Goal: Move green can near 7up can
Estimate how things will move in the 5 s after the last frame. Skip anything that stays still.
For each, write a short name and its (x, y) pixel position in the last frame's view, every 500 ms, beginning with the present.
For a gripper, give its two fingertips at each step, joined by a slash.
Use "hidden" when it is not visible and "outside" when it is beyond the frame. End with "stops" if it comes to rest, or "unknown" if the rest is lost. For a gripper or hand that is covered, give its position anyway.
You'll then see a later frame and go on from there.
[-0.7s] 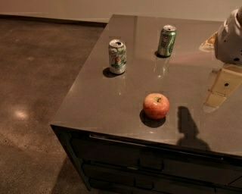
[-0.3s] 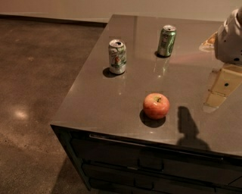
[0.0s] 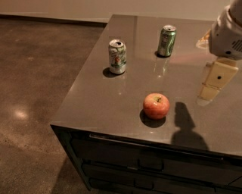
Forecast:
robot gripper: (202, 103)/(198, 45) (190, 84)/(193, 34) (178, 65)/(190, 24) (169, 49)/(187, 16) (161, 41)/(182, 16) (158, 39)/(180, 18) (156, 38)/(178, 18) (155, 36)/(176, 19) (156, 37)/(174, 21) (158, 37)/(171, 26) (157, 36)/(165, 28)

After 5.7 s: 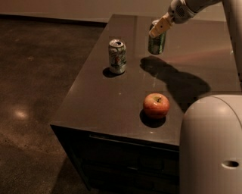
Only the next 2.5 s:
green soda can: (157, 37) (148, 43) (139, 48) (138, 52) (137, 55) (137, 58)
robot gripper: (151, 34)/(158, 27) (143, 41)/(149, 32) (136, 47)/(140, 37) (135, 51)/(139, 41) (134, 55)/(138, 44) (133, 58)/(137, 46)

